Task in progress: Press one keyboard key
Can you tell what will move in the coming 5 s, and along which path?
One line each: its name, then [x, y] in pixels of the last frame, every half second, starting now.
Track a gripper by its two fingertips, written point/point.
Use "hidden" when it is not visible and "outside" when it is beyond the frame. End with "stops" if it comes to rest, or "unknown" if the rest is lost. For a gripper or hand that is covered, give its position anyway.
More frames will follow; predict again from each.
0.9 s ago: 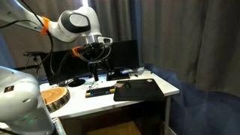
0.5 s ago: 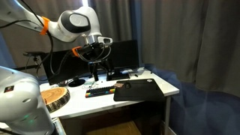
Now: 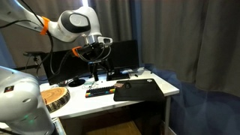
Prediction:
gripper: [110, 80]/[98, 81] [113, 75]/[100, 77] [112, 59]/[101, 62] [107, 54]/[97, 57] [107, 55]/[97, 58] [103, 63]/[94, 66] [99, 75]/[94, 76] [97, 80]/[97, 80] [98, 81]/[98, 81] [100, 84]/[100, 84] [101, 86]/[101, 86]

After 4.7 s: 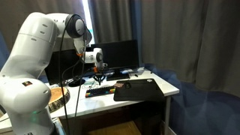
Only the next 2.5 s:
gripper: [100, 85]/[100, 85] [102, 87]/[101, 87] [103, 88]/[102, 88] [103, 86]/[103, 86] [101, 78]/[99, 78] [99, 72]/[93, 74]

